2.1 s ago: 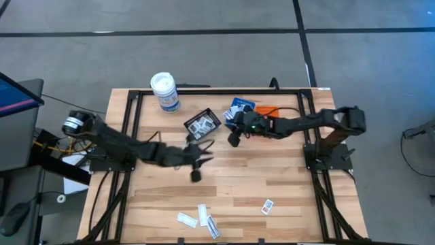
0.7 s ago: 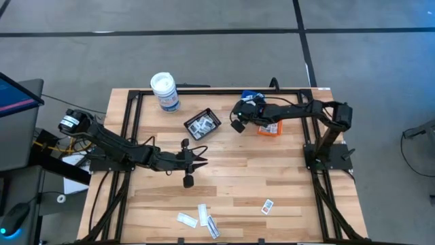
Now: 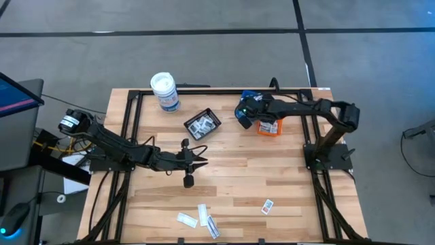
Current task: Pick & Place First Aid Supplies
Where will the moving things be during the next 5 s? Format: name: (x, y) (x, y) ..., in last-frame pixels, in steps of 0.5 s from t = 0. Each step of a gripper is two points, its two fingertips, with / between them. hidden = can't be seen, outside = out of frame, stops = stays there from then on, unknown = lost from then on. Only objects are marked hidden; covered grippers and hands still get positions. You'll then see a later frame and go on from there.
blue plastic basket: (249, 107) (249, 107) (246, 110) (243, 119) (240, 128) stops
white wrapped bandage: (203, 215) (203, 215) (203, 215) (203, 215) (203, 215) (203, 215) (204, 216) (216, 187) (229, 149) (238, 131) (239, 129)
left gripper: (208, 160)/(209, 163) (208, 160)/(209, 163) (208, 160)/(209, 163) (211, 171)/(211, 175) (214, 182)/(212, 187) (209, 199)/(208, 206) (207, 206)/(206, 211) (216, 179)/(215, 182) (227, 142)/(227, 144) (234, 123)/(235, 125) (239, 138)/(240, 143)
right gripper: (241, 107)/(239, 111) (242, 109)/(240, 113) (237, 112)/(235, 116) (238, 137)/(237, 143) (238, 162)/(240, 169) (252, 174)/(254, 180) stops

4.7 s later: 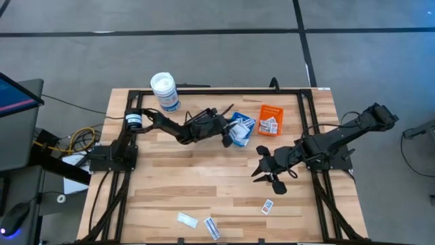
white wrapped bandage: (187, 220) (187, 220) (187, 220) (187, 220) (188, 218) (194, 203) (214, 171) (222, 155) (224, 152) (230, 137) (236, 126)
left gripper: (236, 120)/(238, 123) (241, 149)/(241, 156) (213, 195)/(210, 203) (187, 215)/(185, 221) (184, 213)/(182, 215) (189, 199)/(188, 201) (208, 169)/(208, 171) (215, 153)/(215, 155) (215, 153)/(215, 156) (216, 154)/(217, 158) (216, 155)/(218, 161)
right gripper: (251, 176)/(253, 182) (251, 176)/(253, 182) (248, 169)/(249, 175) (248, 169)/(249, 175) (248, 170)/(249, 175) (246, 167)/(247, 172) (238, 152)/(238, 158) (226, 150)/(226, 154) (225, 151)/(224, 153) (232, 138)/(231, 140) (237, 127)/(237, 129)

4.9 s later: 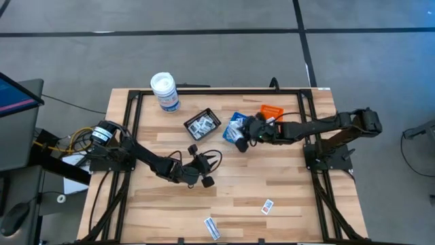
blue-striped wrapped bandage: (212, 229) (212, 229) (212, 229) (212, 229) (212, 229) (213, 227) (216, 214) (219, 202) (222, 192) (222, 191) (224, 187)
left gripper: (216, 154)/(218, 160) (216, 158)/(218, 163) (216, 181)/(216, 186) (212, 209)/(209, 215) (212, 217)/(209, 224) (215, 218)/(212, 223) (217, 206)/(215, 211) (220, 195)/(218, 198) (222, 186)/(221, 188) stops
right gripper: (237, 127)/(237, 129) (238, 125)/(237, 128) (235, 152)/(235, 157) (235, 178)/(236, 184) (235, 179)/(236, 184) (235, 179)/(235, 185) (232, 179)/(233, 185) (229, 179)/(230, 185) (226, 180)/(227, 186) (222, 184)/(224, 188) (221, 184)/(223, 186)

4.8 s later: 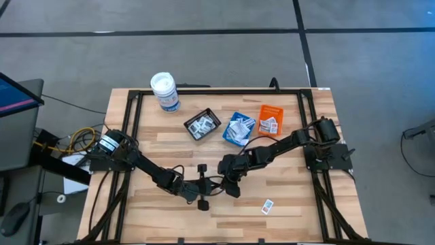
blue-striped wrapped bandage: (222, 191) (226, 183) (231, 175) (235, 168) hidden hidden hidden hidden (242, 137) stops
right gripper: (220, 186)/(222, 189) (223, 180)/(224, 182) (226, 173)/(227, 176) (229, 165)/(230, 168) (231, 152)/(232, 155) (234, 140)/(234, 142) (235, 132)/(236, 135) (235, 132)/(235, 135) (235, 132)/(235, 135) (234, 133)/(235, 136) (237, 134)/(238, 138)

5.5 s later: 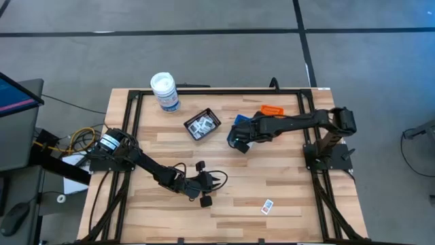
left gripper: (220, 179)/(222, 183) (220, 179)/(222, 183) (220, 179)/(222, 183) (220, 179)/(221, 184) (220, 181)/(221, 185) (220, 181)/(220, 185) (220, 181)/(220, 185) (221, 187)/(221, 191) (222, 191)/(222, 195) stops
right gripper: (239, 134)/(240, 139) (235, 134)/(237, 140) (236, 146)/(238, 151) (242, 163)/(244, 168) (254, 189)/(257, 193) (259, 200)/(263, 204) (260, 203)/(265, 207) (262, 205)/(267, 208) (263, 206)/(266, 209) (263, 205)/(265, 207) (260, 181)/(262, 183)

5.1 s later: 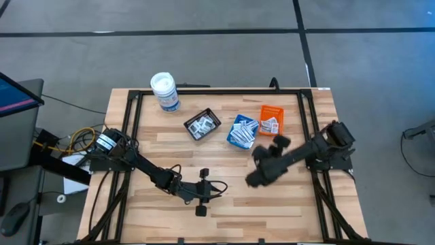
left gripper: (222, 191)/(222, 196) (222, 191)/(222, 196) (222, 193)/(222, 197) (205, 173)/(205, 178) (188, 153)/(189, 158) (180, 138)/(181, 142) (173, 134)/(174, 138) stops
right gripper: (260, 176)/(262, 178) (260, 133)/(262, 135) (264, 122)/(267, 126) (262, 127)/(264, 132) (260, 132)/(261, 139) (269, 133)/(269, 139) (276, 132)/(275, 138) (275, 135)/(275, 141) (272, 138)/(272, 144) stops

